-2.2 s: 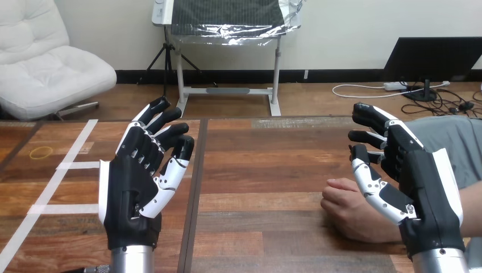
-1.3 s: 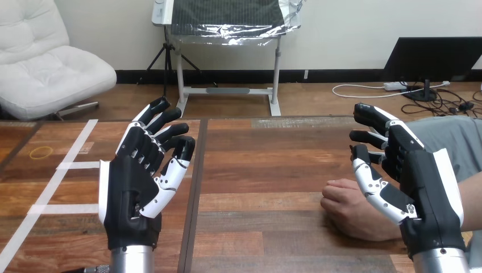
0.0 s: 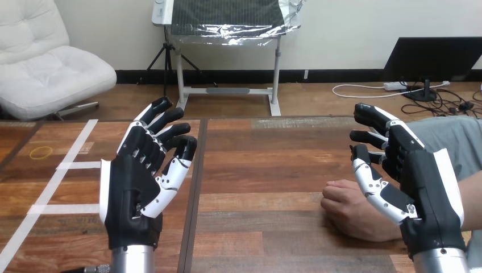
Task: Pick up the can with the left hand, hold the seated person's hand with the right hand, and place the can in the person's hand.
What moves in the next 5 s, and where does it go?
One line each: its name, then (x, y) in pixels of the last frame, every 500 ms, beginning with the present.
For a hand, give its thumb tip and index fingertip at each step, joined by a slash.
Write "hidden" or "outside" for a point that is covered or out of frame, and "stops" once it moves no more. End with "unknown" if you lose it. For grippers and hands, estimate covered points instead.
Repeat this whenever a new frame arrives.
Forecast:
left robot hand: (190, 139)/(182, 112) (215, 148)/(190, 102) (188, 154)/(173, 94) (169, 152)/(158, 90) (151, 150)/(143, 86) (138, 152)/(134, 89) (151, 175)/(150, 121) (154, 184)/(153, 134) (157, 183)/(153, 135) (160, 175)/(154, 127) (161, 167)/(155, 118)
right robot hand: (357, 147)/(355, 109) (357, 147)/(355, 109) (359, 148)/(357, 111) (358, 149)/(355, 112) (356, 150)/(354, 114) (354, 151)/(352, 115) (352, 150)/(350, 115) (353, 152)/(352, 116) (354, 153)/(352, 118) (354, 152)/(352, 117) (355, 148)/(352, 112)
person's hand: (327, 183)/(329, 195) (328, 182)/(330, 195) (331, 182)/(332, 195) (333, 180)/(334, 193) (335, 177)/(336, 192) stops

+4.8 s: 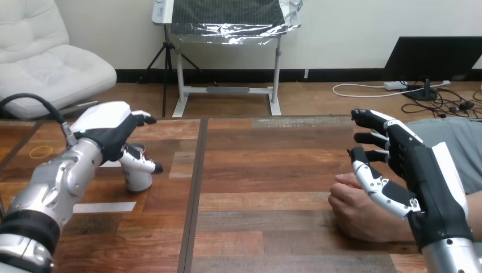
left robot hand: (162, 169)/(155, 121) (160, 164)/(155, 114) (163, 161)/(158, 112) (165, 157)/(162, 108) (161, 167)/(155, 119) (156, 177)/(148, 130) (152, 188)/(142, 141) (158, 183)/(147, 133) (160, 178)/(148, 127) (161, 179)/(150, 130) (165, 180)/(153, 131)

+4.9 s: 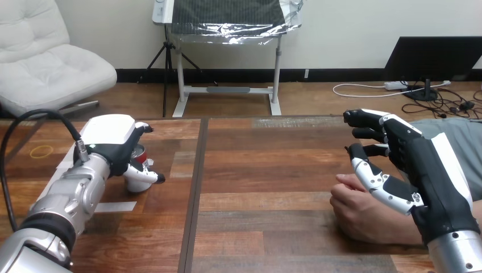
red and white can: (136, 167) (136, 168) (136, 169) (136, 169) (136, 171) (137, 172) (139, 174) stops
left robot hand: (164, 179)/(153, 130) (167, 183)/(156, 134) (170, 187)/(159, 138) (172, 190)/(161, 142) (173, 191)/(164, 142) (174, 193)/(165, 143) (176, 194)/(167, 144) (177, 196)/(170, 145) stops
right robot hand: (353, 146)/(344, 116) (353, 147)/(343, 119) (352, 149)/(342, 122) (351, 150)/(340, 125) (351, 152)/(340, 126) (350, 153)/(339, 128) (350, 153)/(339, 129) (351, 155)/(339, 131) stops

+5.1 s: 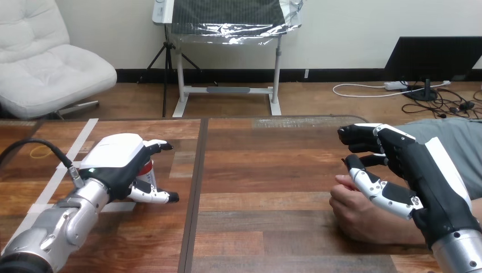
left robot hand: (178, 198)/(172, 147) (181, 196)/(175, 146) (185, 195)/(179, 144) (190, 201)/(186, 148) (194, 203)/(191, 149) (197, 206)/(196, 151) (199, 209)/(200, 152) (198, 206)/(199, 147) (191, 193)/(190, 130) (185, 180)/(181, 114) (182, 175)/(175, 106)

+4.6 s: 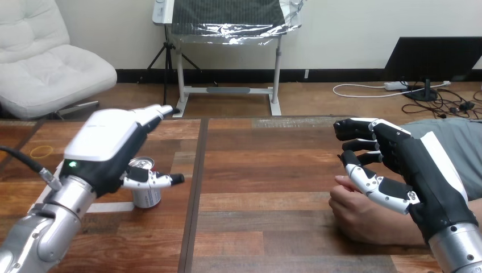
left robot hand: (184, 178)/(179, 111) (181, 174)/(174, 105) (178, 170)/(169, 101) (173, 174)/(165, 114) (175, 186)/(164, 132) (177, 195)/(166, 143) (182, 193)/(169, 140) (185, 184)/(172, 130) (185, 184)/(172, 128) (183, 186)/(170, 130) (178, 191)/(165, 136)
right robot hand: (346, 152)/(334, 126) (346, 152)/(334, 126) (345, 153)/(334, 126) (344, 155)/(332, 128) (342, 157)/(331, 130) (342, 158)/(331, 132) (340, 159)/(330, 133) (340, 160)/(330, 133) stops

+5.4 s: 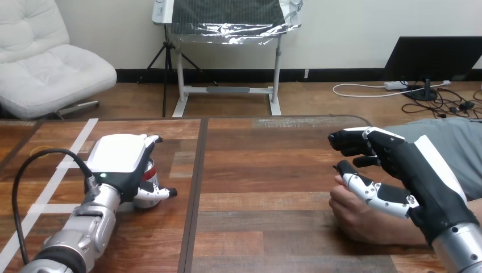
left robot hand: (177, 192)/(162, 140) (174, 195)/(157, 146) (172, 197)/(154, 149) (170, 194)/(150, 149) (168, 194)/(149, 150) (163, 193)/(146, 152) (161, 194)/(144, 154) (160, 195)/(142, 155) stops

